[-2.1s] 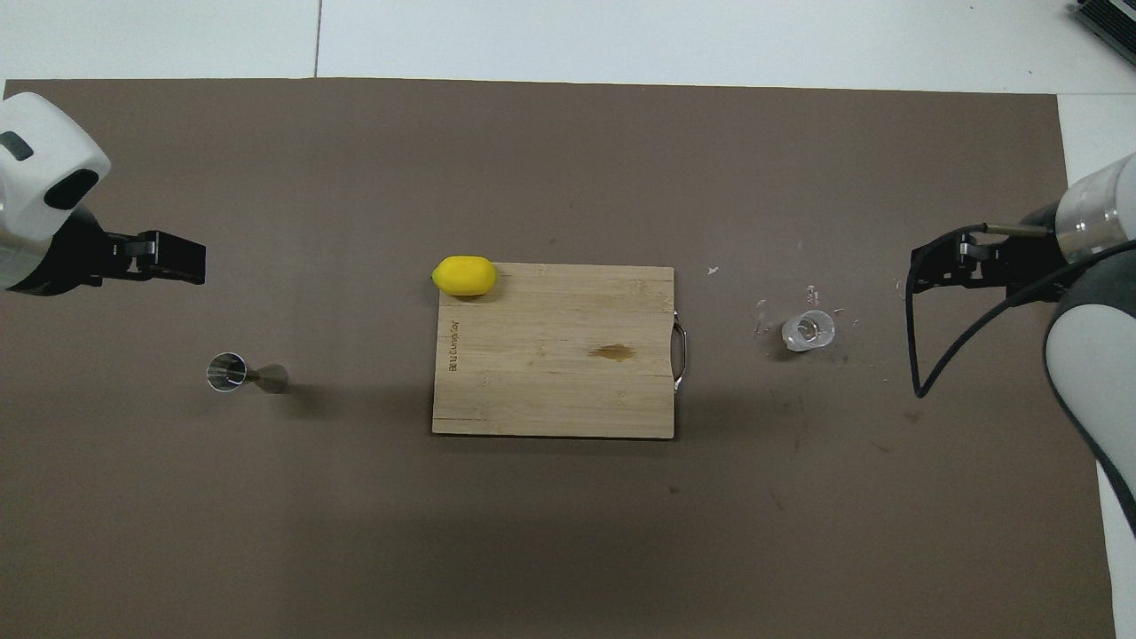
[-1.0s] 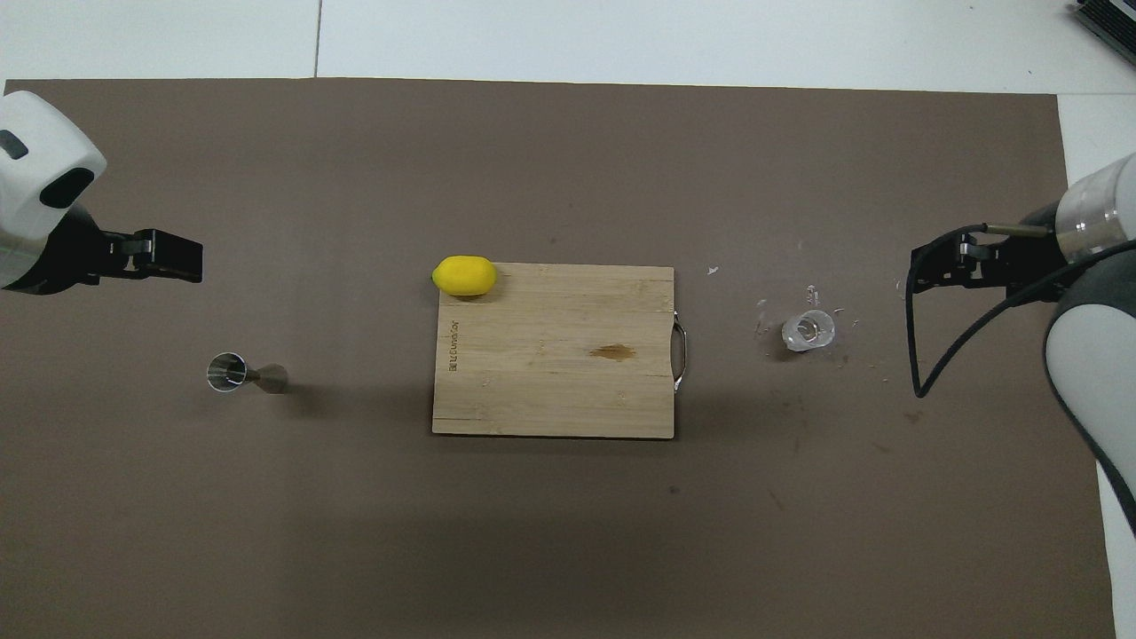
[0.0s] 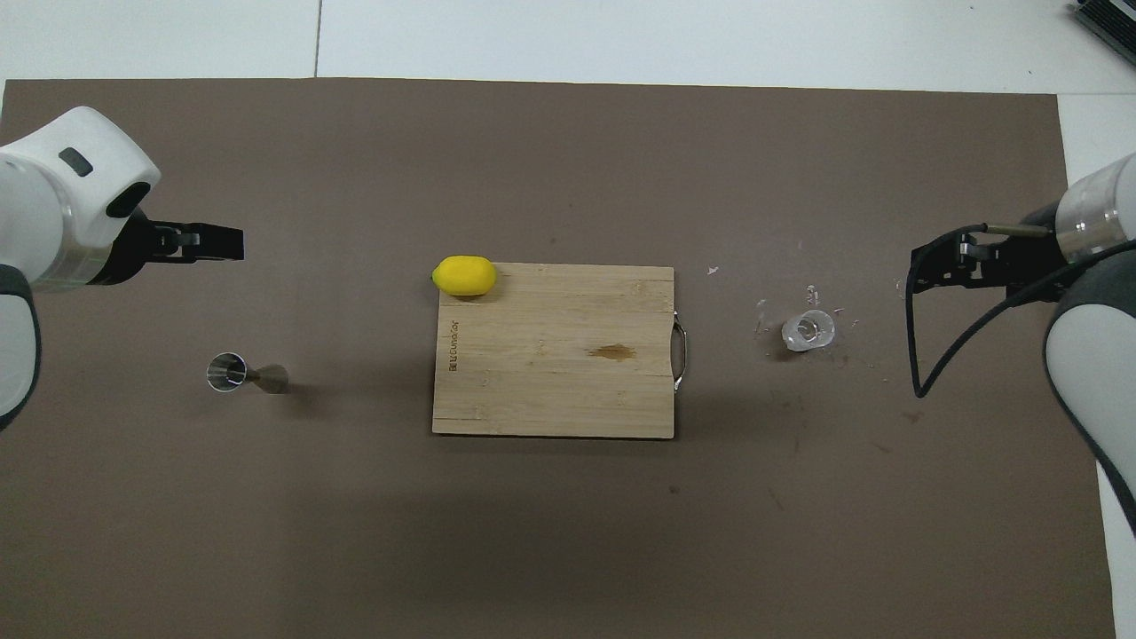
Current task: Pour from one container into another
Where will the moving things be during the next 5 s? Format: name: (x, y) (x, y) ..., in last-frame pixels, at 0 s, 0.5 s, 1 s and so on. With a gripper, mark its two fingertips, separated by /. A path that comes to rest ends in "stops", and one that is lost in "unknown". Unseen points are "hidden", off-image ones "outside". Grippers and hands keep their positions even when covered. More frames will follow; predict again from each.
robot's left gripper: (230, 246)/(141, 247) (230, 233)/(143, 234) (214, 237)/(126, 241) (243, 290)/(155, 295) (270, 311)/(193, 314) (206, 319)/(156, 298) (199, 328)/(174, 279) (192, 349)/(186, 283) (176, 381)/(179, 311) (202, 416)/(210, 349) (232, 426)/(237, 360)

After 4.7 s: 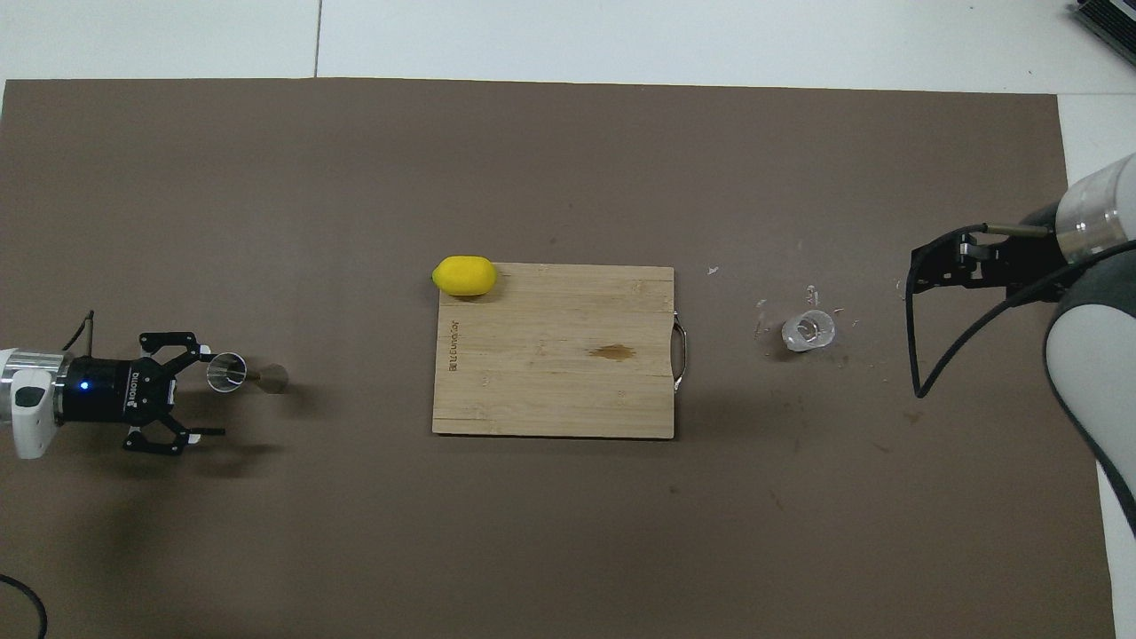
steel jigger: (245, 375) (245, 375) (245, 375) (245, 375) (245, 375) (245, 375) (242, 370) (290, 362) (359, 354) (443, 347) (519, 339)
robot's left gripper: (221, 427)/(229, 360) (234, 422)/(238, 355) (234, 413)/(237, 345) (231, 406)/(232, 337) (232, 402)/(233, 339) (238, 392)/(238, 347) (237, 384)/(237, 347) (265, 376)/(268, 337) (355, 366)/(361, 326) (453, 359)/(454, 320) (535, 346)/(530, 309)

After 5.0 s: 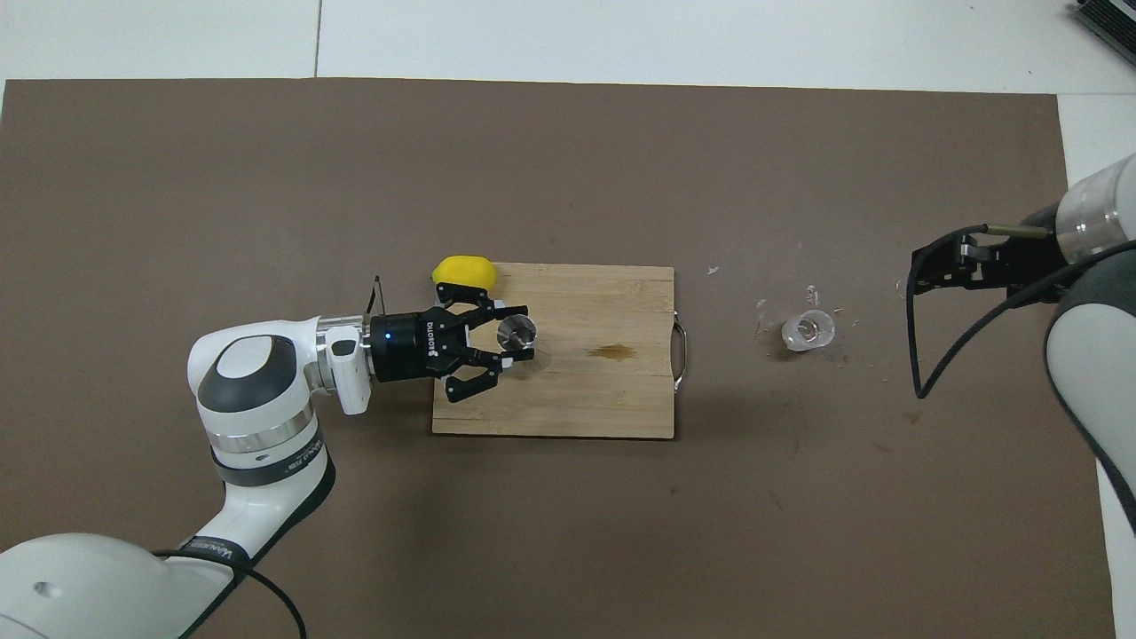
steel jigger: (518, 339) (554, 341) (571, 342) stops
robot's left gripper: (534, 346)/(528, 309) (592, 354)/(581, 316) (591, 353)/(579, 315) (586, 369)/(566, 304) (562, 348)/(539, 282) (485, 336)/(465, 266) (408, 350)/(395, 278) (369, 366)/(361, 295) (323, 374)/(319, 305) (231, 340)/(229, 268) (201, 339)/(198, 269)
robot's right gripper: (1007, 297)/(916, 284) (1007, 297)/(916, 284) (994, 306)/(906, 276) (959, 318)/(894, 253) (918, 335)/(892, 258) (879, 339)/(862, 273) (841, 358)/(818, 291) (853, 362)/(830, 292) (857, 357)/(834, 286) (881, 340)/(867, 272) (881, 348)/(864, 287)

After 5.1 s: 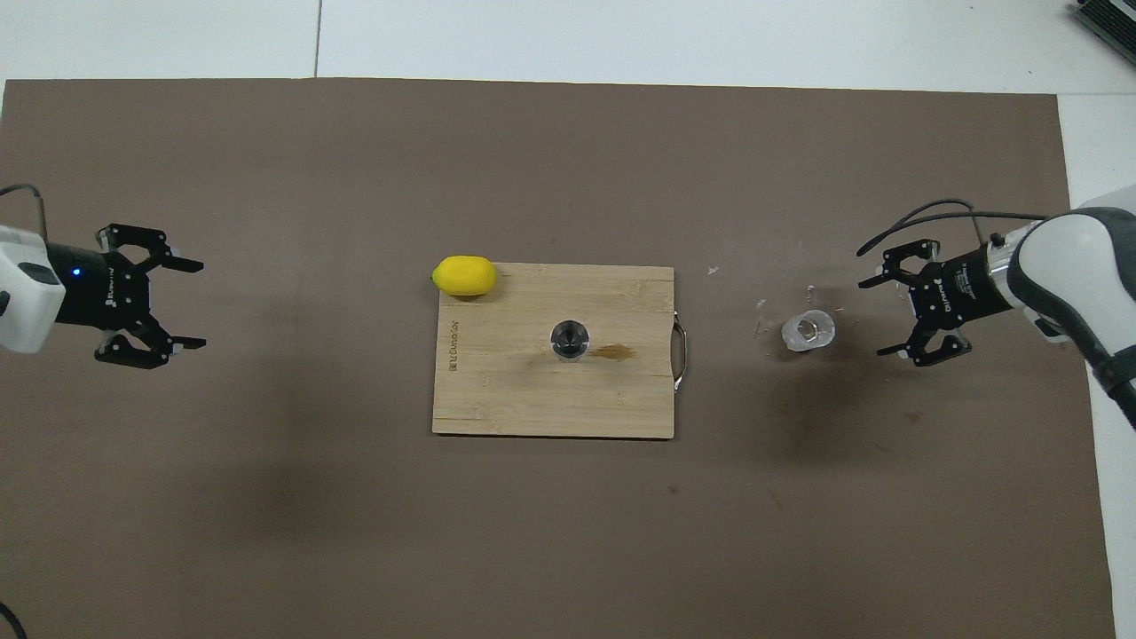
small clear glass: (808, 332) (808, 332) (808, 332) (811, 322) (755, 298) (693, 275) (619, 284) hidden (618, 302) (619, 311) (615, 314)
robot's left gripper: (196, 338)/(193, 268) (181, 303)/(153, 244) (178, 291)/(138, 244) (158, 265)/(98, 231) (197, 275)/(126, 252) (244, 292)/(163, 270) (228, 286)/(141, 276) (192, 296)/(97, 302) (218, 297)/(123, 309) stops
robot's right gripper: (876, 351)/(858, 291) (843, 357)/(828, 298) (820, 357)/(805, 300) (814, 336)/(804, 303) (752, 317)/(744, 281) (700, 296)/(693, 258) (627, 306)/(619, 266) (615, 320)/(601, 283) (618, 325)/(600, 290) (614, 339)/(594, 306) (616, 334)/(593, 303)

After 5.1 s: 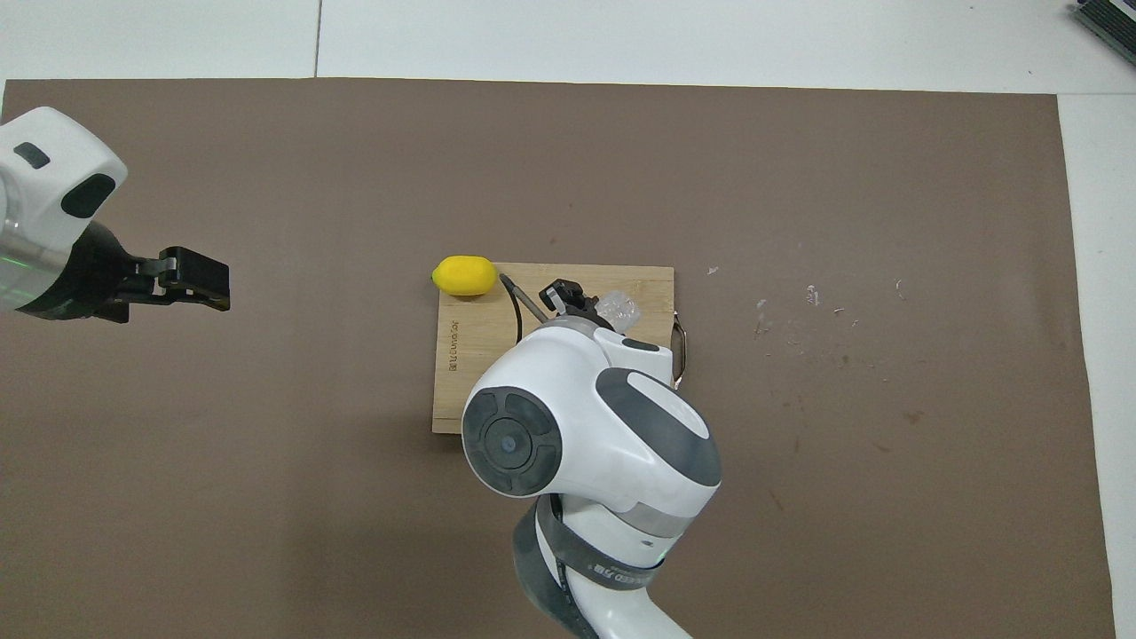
small clear glass: (614, 314) (614, 316) (614, 316) (613, 316) (616, 312) hidden (685, 312) (737, 312) (794, 324) (813, 339) (817, 341)
robot's right gripper: (615, 335)/(592, 304) (615, 337)/(592, 306) (615, 337)/(591, 306) (615, 337)/(591, 306) (608, 343)/(588, 309) (622, 334)/(603, 300) (652, 331)/(637, 296) (738, 326)/(726, 292) (805, 343)/(794, 311) (812, 355)/(801, 324) (832, 365)/(813, 308)

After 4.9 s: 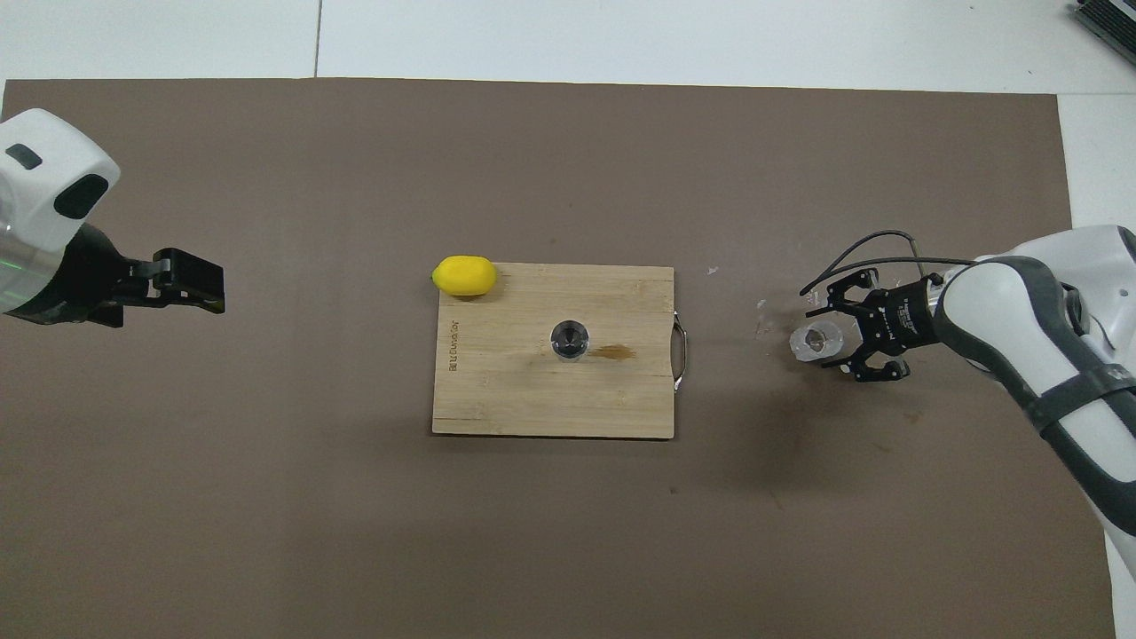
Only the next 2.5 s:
robot's right gripper: (822, 361)/(808, 317) (882, 366)/(853, 302) (932, 353)/(872, 309) (951, 324)/(870, 303) (988, 281)/(895, 263) (990, 294)/(896, 280)

